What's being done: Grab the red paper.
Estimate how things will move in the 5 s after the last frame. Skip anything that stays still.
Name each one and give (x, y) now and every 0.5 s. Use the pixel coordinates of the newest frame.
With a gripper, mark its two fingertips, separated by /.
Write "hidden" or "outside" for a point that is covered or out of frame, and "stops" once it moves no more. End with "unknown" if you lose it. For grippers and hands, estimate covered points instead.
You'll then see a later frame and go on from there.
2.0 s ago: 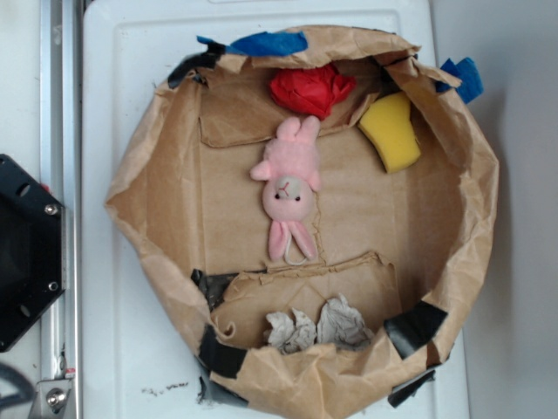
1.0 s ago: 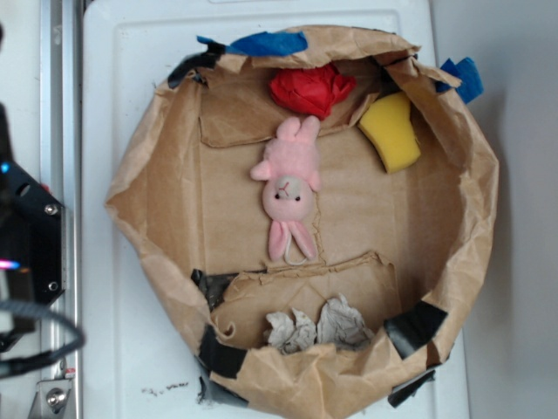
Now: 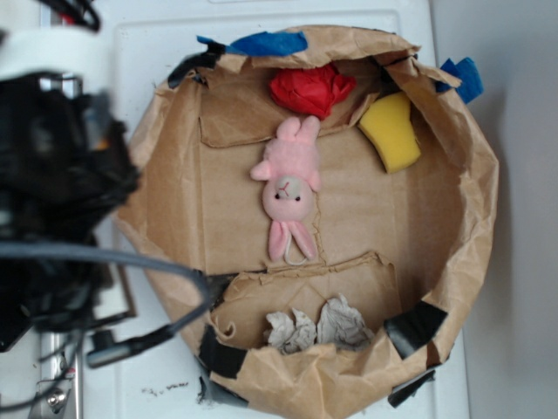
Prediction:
robot's right gripper: (87, 168)/(112, 285) (86, 156)/(107, 269) (147, 155)/(169, 263) (152, 155)/(175, 262) (362, 140)/(407, 235) (317, 141)/(390, 203) (318, 138)/(392, 200) (319, 138)/(393, 200) (325, 142)/(391, 201) (326, 120)/(388, 174) (314, 110)/(375, 163)

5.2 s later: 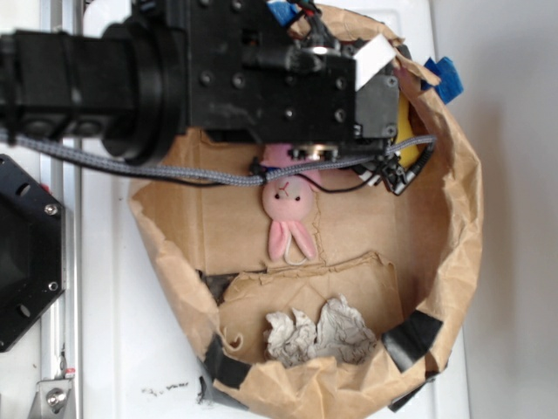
robot's right gripper: (314, 104)/(374, 157) (311, 79)/(371, 136) (309, 73)/(365, 134) (308, 74)/(364, 134) (313, 65)/(359, 132) (301, 56)/(342, 126) (306, 52)/(348, 117) (316, 55)/(356, 117) (326, 62)/(357, 107) (327, 65)/(357, 108) (306, 114)/(328, 149)

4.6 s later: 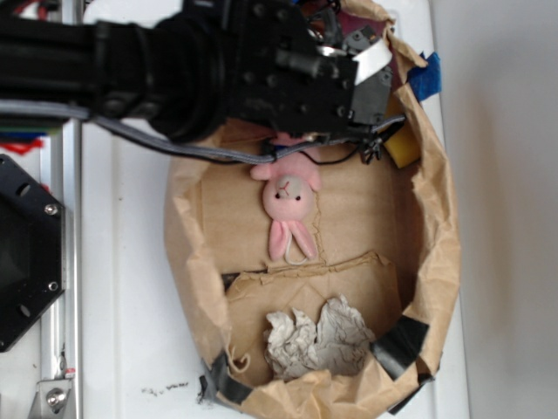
robot's right gripper: (323, 69)/(354, 113) (301, 130)/(319, 161) (297, 145)/(309, 170) (314, 112)/(340, 167) (310, 84)/(342, 158) (303, 83)/(333, 159) (305, 84)/(336, 161) (338, 80)/(369, 156) (337, 77)/(355, 155) (341, 78)/(361, 153) (345, 71)/(366, 144)

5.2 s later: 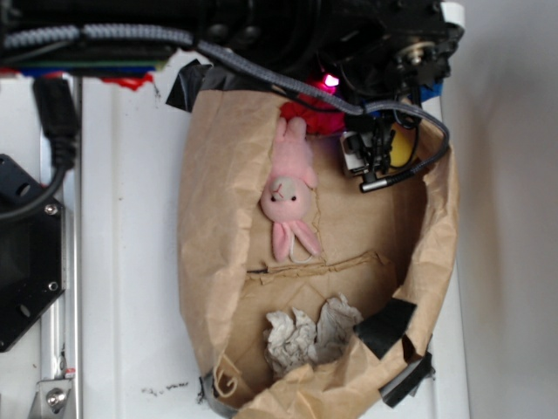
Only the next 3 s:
crumpled red paper: (314, 103) (307, 104) (284, 107) (274, 112) (273, 117) (269, 127) (255, 154)
pink plush bunny: (288, 185) (287, 186) (281, 188) (279, 190) (280, 192) (280, 194) (278, 200)
robot's right gripper: (341, 73)/(361, 145) (334, 74)/(353, 146) (314, 75)/(328, 148) (310, 86)/(321, 143) (312, 96)/(320, 136) (313, 95)/(323, 135) (310, 116)/(325, 156)

